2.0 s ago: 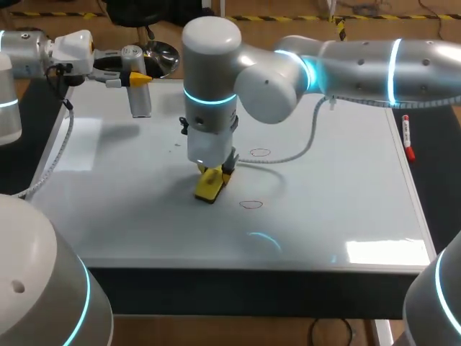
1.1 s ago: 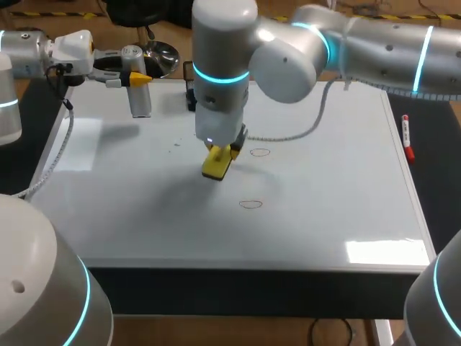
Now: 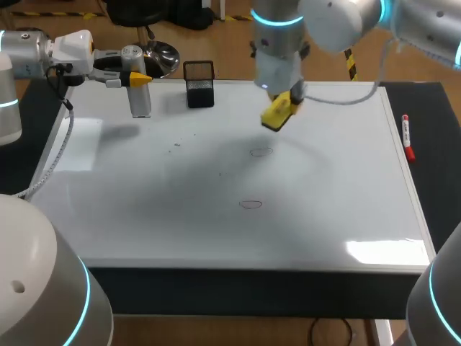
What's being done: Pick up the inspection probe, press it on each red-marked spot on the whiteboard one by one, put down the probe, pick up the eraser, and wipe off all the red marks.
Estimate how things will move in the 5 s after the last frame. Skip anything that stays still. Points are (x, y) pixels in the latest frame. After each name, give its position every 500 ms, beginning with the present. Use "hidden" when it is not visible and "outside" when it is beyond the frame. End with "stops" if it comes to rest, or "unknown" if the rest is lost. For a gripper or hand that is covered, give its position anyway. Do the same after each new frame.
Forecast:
yellow whiteboard eraser: (281, 110) (323, 99) (340, 93) (351, 89) stops
gray inspection probe: (137, 82) (137, 82) (137, 82) (137, 82) (151, 85) (187, 91) (223, 98) (247, 108) (255, 118) (258, 121) (258, 121)
robot's left gripper: (146, 66) (146, 66) (146, 66) (146, 66) (146, 67) (186, 74) (238, 85) (262, 95) (269, 104) (270, 110) (270, 108)
robot's right gripper: (286, 106) (329, 96) (354, 90) stops

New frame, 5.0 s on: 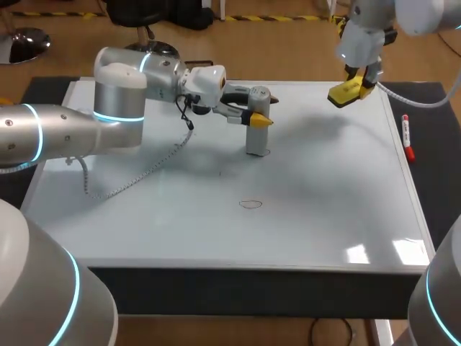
yellow whiteboard eraser: (351, 89) (351, 89) (351, 89) (351, 89) (351, 89) (344, 94) (322, 106) (292, 121) (262, 136) (250, 144) (248, 146)
gray inspection probe: (258, 121) (239, 107) (203, 95) (160, 89) (148, 92) (140, 94) stops
robot's left gripper: (270, 108) (259, 94) (214, 81) (165, 73) (149, 77) stops
robot's right gripper: (357, 89) (357, 89) (356, 89) (356, 89) (356, 89) (356, 90) (324, 103) (283, 124) (260, 136) (252, 139) (251, 142)

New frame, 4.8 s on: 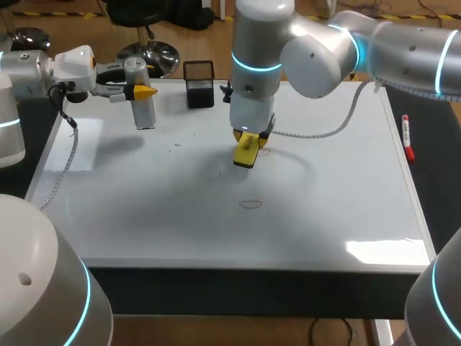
yellow whiteboard eraser: (249, 146) (247, 148) (249, 151) (255, 153) (269, 154) (276, 153) (282, 138) (301, 121) (331, 114) (353, 114) (357, 115)
robot's right gripper: (252, 141) (250, 144) (251, 146) (257, 151) (272, 153) (280, 153) (282, 129) (304, 117) (337, 111) (359, 112) (363, 114)

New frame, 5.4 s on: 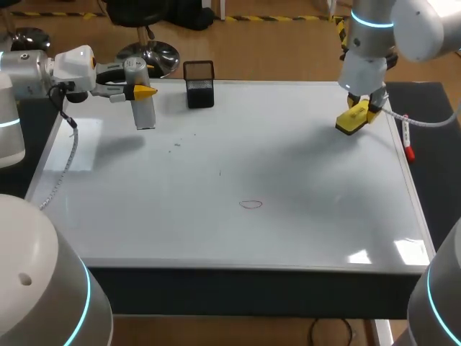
gray inspection probe: (140, 94) (161, 105) (189, 128) (218, 151) (240, 164) (249, 170) (250, 172) (242, 160) (235, 148) (208, 125) (175, 109)
robot's left gripper: (149, 78) (172, 91) (200, 115) (230, 140) (252, 151) (262, 158) (263, 160) (262, 157) (251, 141) (221, 111) (181, 92)

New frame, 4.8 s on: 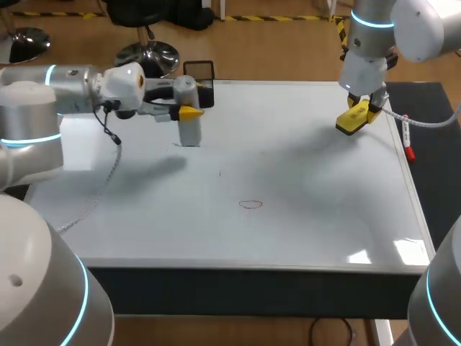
yellow whiteboard eraser: (357, 116) (357, 116) (357, 116) (349, 118) (323, 137) (291, 161) (264, 179) (236, 197) (237, 200) (238, 203) (245, 204)
gray inspection probe: (187, 112) (157, 105) (151, 104) stops
robot's left gripper: (197, 97) (166, 89) (158, 88) stops
robot's right gripper: (363, 114) (363, 114) (363, 114) (358, 114) (329, 130) (290, 163) (256, 186) (238, 191) (234, 193) (238, 200) (247, 199)

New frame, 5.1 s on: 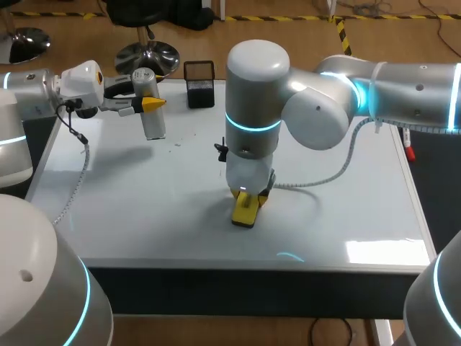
yellow whiteboard eraser: (248, 203) (263, 204) (272, 203) (287, 183) (303, 171) (323, 149) (320, 125) (311, 104) (283, 94) (267, 91) (264, 90)
robot's right gripper: (251, 199) (266, 199) (275, 197) (290, 176) (305, 167) (331, 145) (334, 123) (314, 100) (282, 92) (266, 88) (263, 89)

